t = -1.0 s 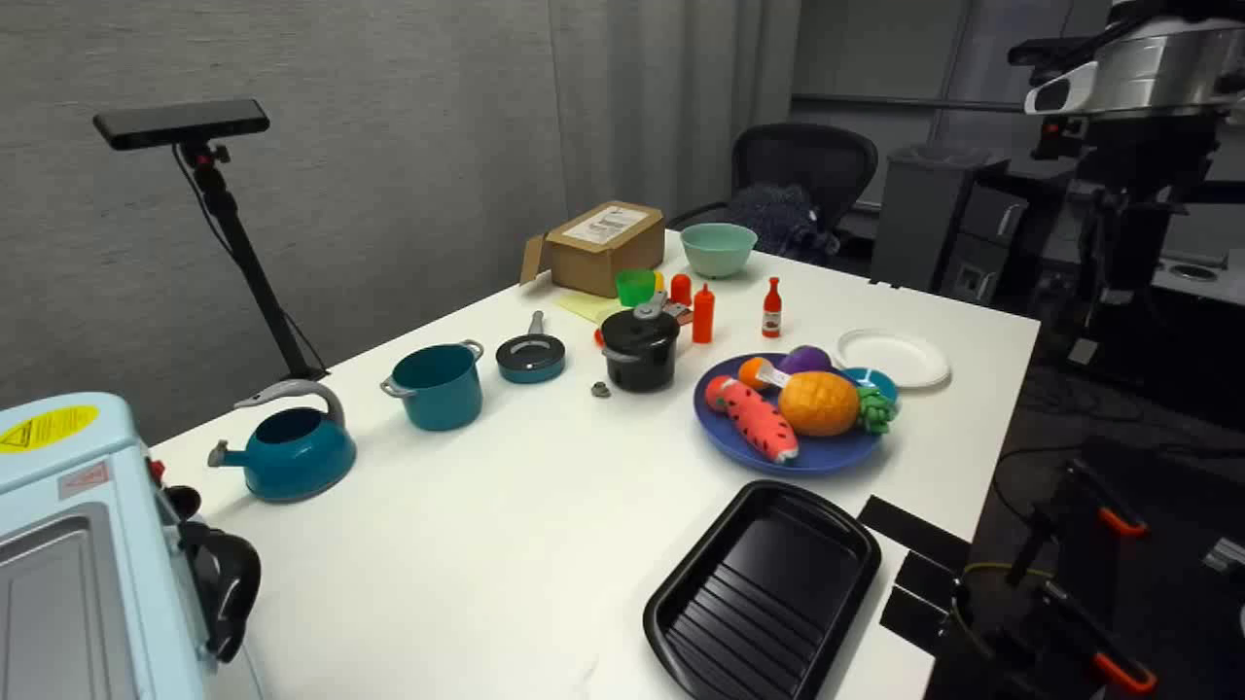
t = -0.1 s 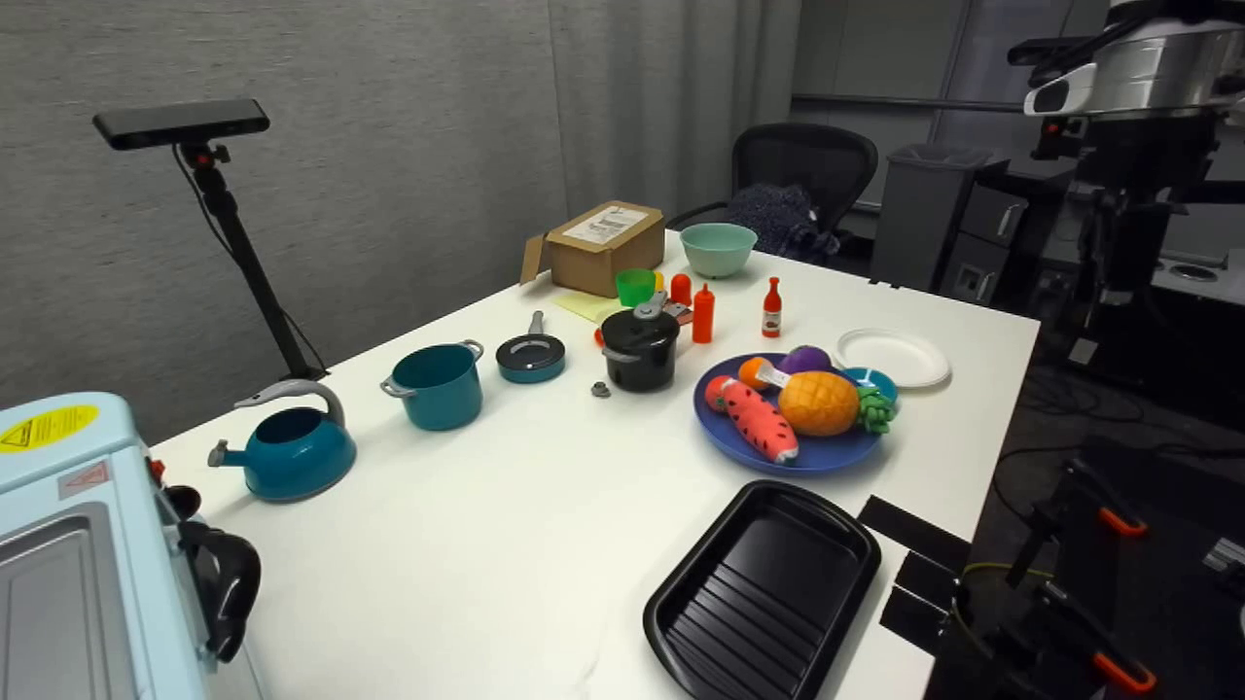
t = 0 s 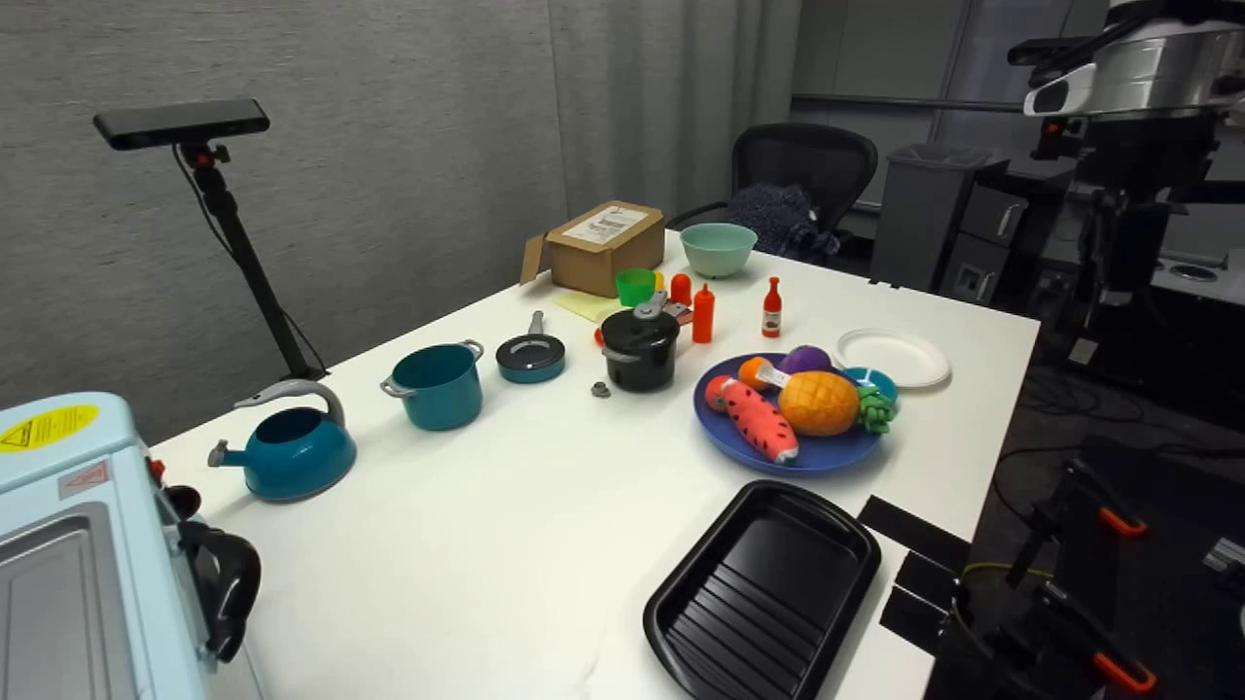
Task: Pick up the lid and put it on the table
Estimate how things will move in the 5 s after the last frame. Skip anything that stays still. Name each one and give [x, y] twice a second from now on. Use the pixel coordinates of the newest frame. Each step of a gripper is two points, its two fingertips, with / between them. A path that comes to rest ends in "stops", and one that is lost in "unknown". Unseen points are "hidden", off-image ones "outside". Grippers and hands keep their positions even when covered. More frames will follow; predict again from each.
gripper: [1088, 299]/[1102, 326] [1014, 293]/[1006, 314] [905, 277]/[876, 297] [810, 260]/[771, 275] [803, 258]/[763, 273] [799, 257]/[754, 270] [765, 267]/[713, 275] [716, 259]/[663, 265] [694, 280]/[642, 287] [677, 297]/[625, 298] [677, 302]/[634, 300]

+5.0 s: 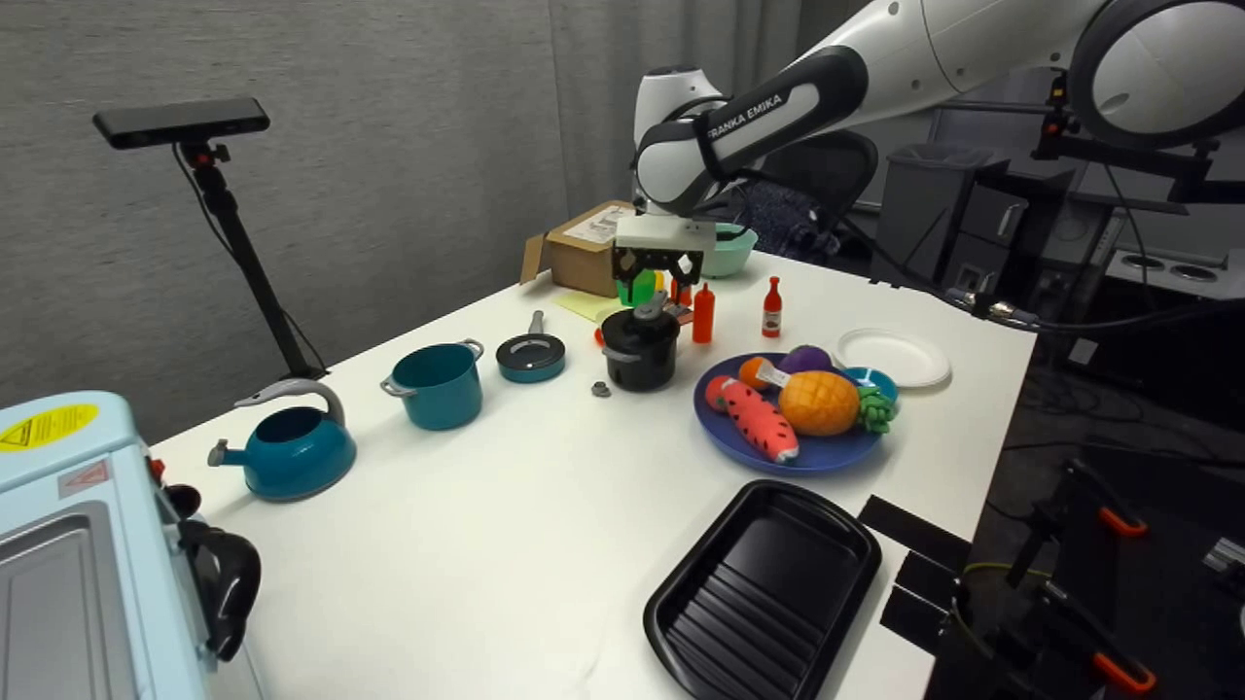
black pot lid with grey handle: [640, 325] [643, 328] [630, 319] [602, 331] [574, 342] [608, 403] [619, 439] [632, 467] [636, 476] stops
gripper: [677, 302]/[634, 300] [665, 305]/[648, 303] [642, 295]/[626, 293] [600, 280]/[583, 279] [542, 305]/[524, 309] [551, 369]/[539, 379] [561, 405]/[551, 416] [582, 432]/[568, 449] [594, 414]/[560, 452] [585, 346]/[544, 379] [607, 267]/[564, 292]

